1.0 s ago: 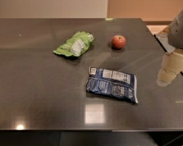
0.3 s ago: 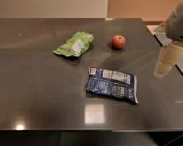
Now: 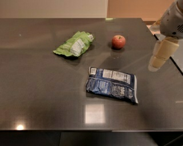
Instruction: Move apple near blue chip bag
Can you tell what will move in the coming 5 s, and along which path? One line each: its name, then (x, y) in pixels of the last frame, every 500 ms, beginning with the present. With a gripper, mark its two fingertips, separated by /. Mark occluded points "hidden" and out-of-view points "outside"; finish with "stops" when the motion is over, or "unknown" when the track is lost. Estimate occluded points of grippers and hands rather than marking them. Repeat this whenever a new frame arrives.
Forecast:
robot gripper: (152, 69)/(151, 29) (141, 62)/(142, 27) (132, 57)/(135, 27) (125, 53)/(130, 27) (123, 51)/(129, 28) (121, 51)/(128, 29) (118, 50)/(125, 31) (115, 48)/(122, 33) (116, 46)/(118, 38) (117, 46)/(119, 38) (118, 47)/(120, 38)

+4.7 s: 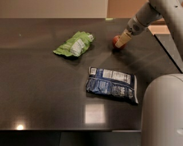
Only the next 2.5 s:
red apple: (119, 42) (119, 44) (118, 50) (116, 58) (116, 62) (116, 62)
robot gripper: (117, 46)/(120, 37) (118, 48)/(120, 39) (117, 54)/(118, 44) (117, 63)/(117, 51) (117, 69)/(117, 56) (117, 69)/(117, 56)

